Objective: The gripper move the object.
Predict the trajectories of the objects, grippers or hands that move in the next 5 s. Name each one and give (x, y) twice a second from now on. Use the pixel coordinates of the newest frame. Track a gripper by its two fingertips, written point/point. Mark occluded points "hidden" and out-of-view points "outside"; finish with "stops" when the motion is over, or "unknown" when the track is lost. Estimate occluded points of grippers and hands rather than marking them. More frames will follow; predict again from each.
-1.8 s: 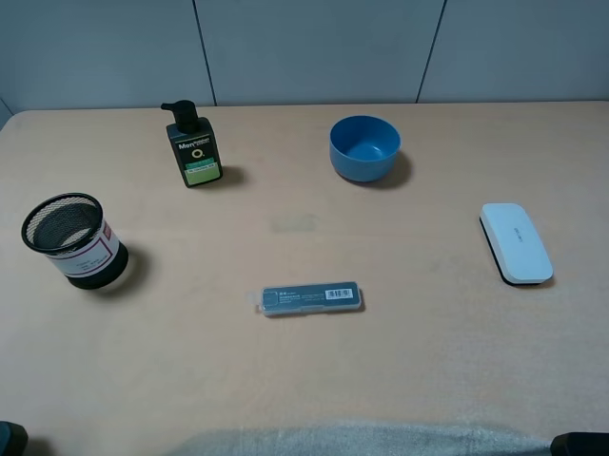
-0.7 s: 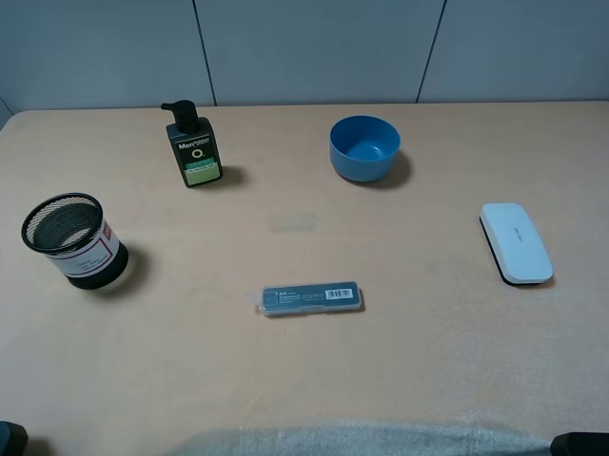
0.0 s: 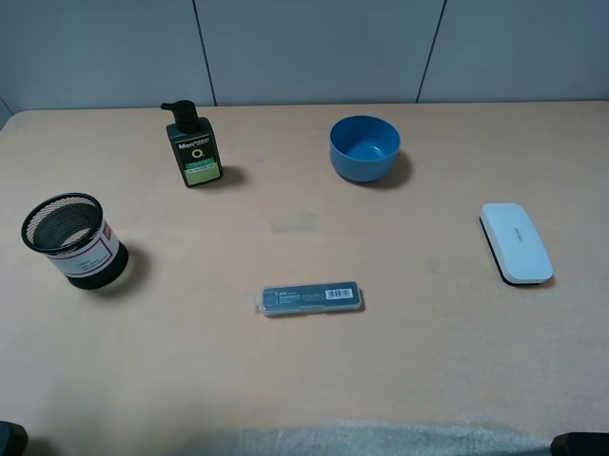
black mesh pen holder with white label: (75, 241) (75, 241) (75, 241) (75, 241) (75, 241) (75, 241) (75, 241) (76, 242) (72, 239) (63, 233) (70, 202)
black two-finger gripper: outside outside (65, 226)/(46, 201) (107, 239)/(76, 210) (128, 259)/(84, 220) (130, 271)/(83, 228) (120, 273)/(86, 234) (110, 269)/(92, 240) (103, 260)/(89, 236) (97, 252)/(82, 227) (107, 224)/(89, 197)

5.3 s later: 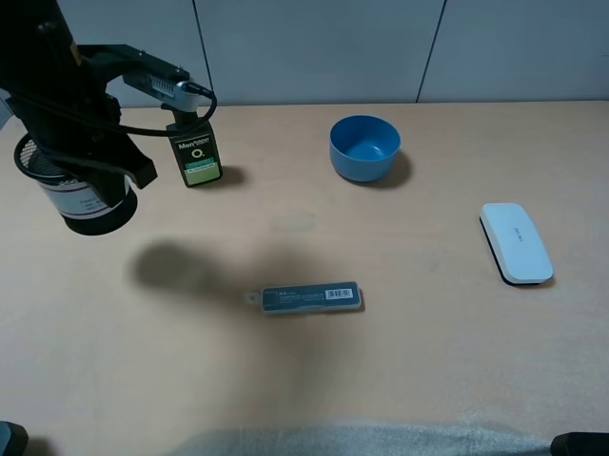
black mesh pen holder with white label: (76, 180) (115, 157) (228, 140) (295, 156) (354, 175) (368, 179) (381, 183) (396, 180) (409, 175) (420, 178) (427, 182)
black two-finger gripper: (114, 205)/(95, 178) (155, 182)/(132, 154) (263, 172)/(238, 142) (325, 188)/(301, 158) (382, 207)/(360, 177) (393, 210)/(372, 179) (404, 210)/(382, 180) (418, 204)/(394, 175) (432, 199)/(406, 171) (445, 198)/(411, 166) (452, 196)/(411, 161)

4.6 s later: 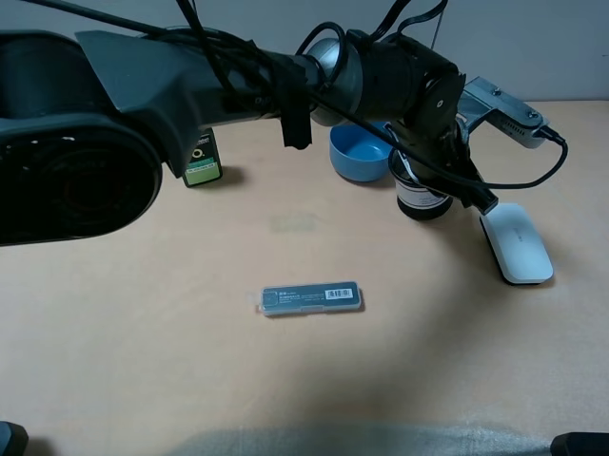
black mesh pen holder with white label: (423, 180) (428, 183) (433, 186) (438, 190) stops
black two-finger gripper: (448, 198)/(411, 164) (453, 196)/(411, 159) (458, 194)/(412, 154) (463, 192)/(412, 148) (464, 179)/(405, 136) (443, 176)/(382, 126) (433, 157)/(365, 98) (420, 133)/(341, 68) (314, 135)/(235, 60) outside outside

